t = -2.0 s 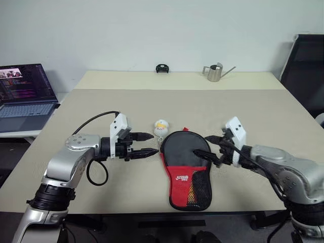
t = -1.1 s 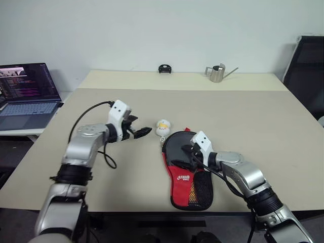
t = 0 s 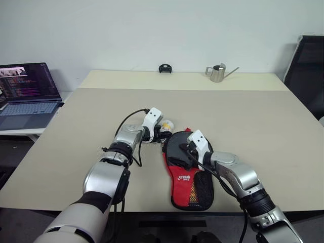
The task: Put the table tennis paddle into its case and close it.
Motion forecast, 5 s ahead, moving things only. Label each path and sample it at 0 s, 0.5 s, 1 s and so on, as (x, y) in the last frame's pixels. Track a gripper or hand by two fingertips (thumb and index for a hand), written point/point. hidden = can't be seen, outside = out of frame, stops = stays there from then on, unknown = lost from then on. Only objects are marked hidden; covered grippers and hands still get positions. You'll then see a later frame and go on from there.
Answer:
white plush zipper charm: (167, 128) (160, 129) (165, 123) (166, 124) (169, 115) hidden hidden (193, 129) (188, 127) (185, 125) (186, 124)
white handheld controller: hidden hidden hidden hidden hidden (6, 89) (16, 122) (10, 126) hidden hidden hidden
left gripper: (162, 127)/(172, 133) (156, 130)/(164, 133) (161, 125)/(169, 128) (163, 125)/(169, 128) (167, 117)/(171, 119) (176, 114)/(179, 116) (187, 123)/(191, 126) (188, 126)/(194, 131) (176, 122)/(189, 131) (162, 115)/(171, 128) (175, 134)/(183, 151)
right gripper: (179, 145)/(168, 158) (187, 141)/(175, 153) (185, 142)/(173, 155) (179, 144)/(167, 158) (181, 145)/(169, 158) (188, 150)/(175, 163) (189, 152)/(177, 166) (190, 154)/(178, 168) (186, 150)/(174, 164) (194, 154)/(181, 166) (208, 149)/(197, 163)
human hand: outside outside outside outside outside (6, 74)/(11, 99) (27, 107)/(35, 124) (19, 109)/(31, 126) outside outside outside

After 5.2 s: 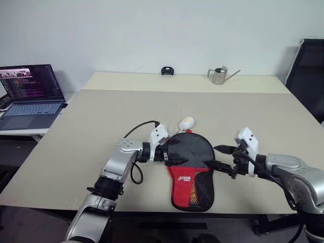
white plush zipper charm: (187, 124) (188, 124) (187, 124) (186, 124) (184, 124) (184, 124) (191, 122) (210, 125) (229, 139) (237, 161) (245, 187)
red and black paddle case: (191, 171) (191, 171) (191, 171) (190, 171) (189, 171) (189, 171) (191, 171) (193, 171) (197, 172) (199, 172) (202, 174)
left gripper: (180, 141)/(188, 160) (187, 144)/(196, 161) (189, 146)/(197, 164) (189, 147)/(197, 165) (188, 148)/(196, 165) (188, 148)/(196, 166) (191, 149)/(199, 167) (194, 149)/(202, 167) (197, 149)/(205, 167) (199, 148)/(208, 167) (203, 150)/(211, 168)
right gripper: (213, 147)/(204, 162) (218, 125)/(205, 135) (203, 114)/(189, 119) (190, 115)/(177, 119) (185, 120)/(175, 125) (184, 122)/(177, 127) (192, 121)/(187, 125) (211, 124)/(207, 127) (230, 138)/(226, 141) (241, 159)/(237, 161) (248, 183)/(244, 188)

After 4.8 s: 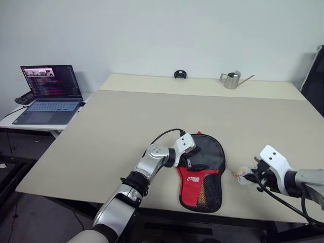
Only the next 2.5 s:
white plush zipper charm: (245, 175) (244, 204) (237, 228) (222, 237) (221, 234) (205, 231)
right gripper: (247, 173)/(243, 176) (247, 197)/(243, 205) (240, 220)/(236, 229) (227, 233)/(223, 240) (223, 221)/(219, 242) (226, 182)/(225, 202)

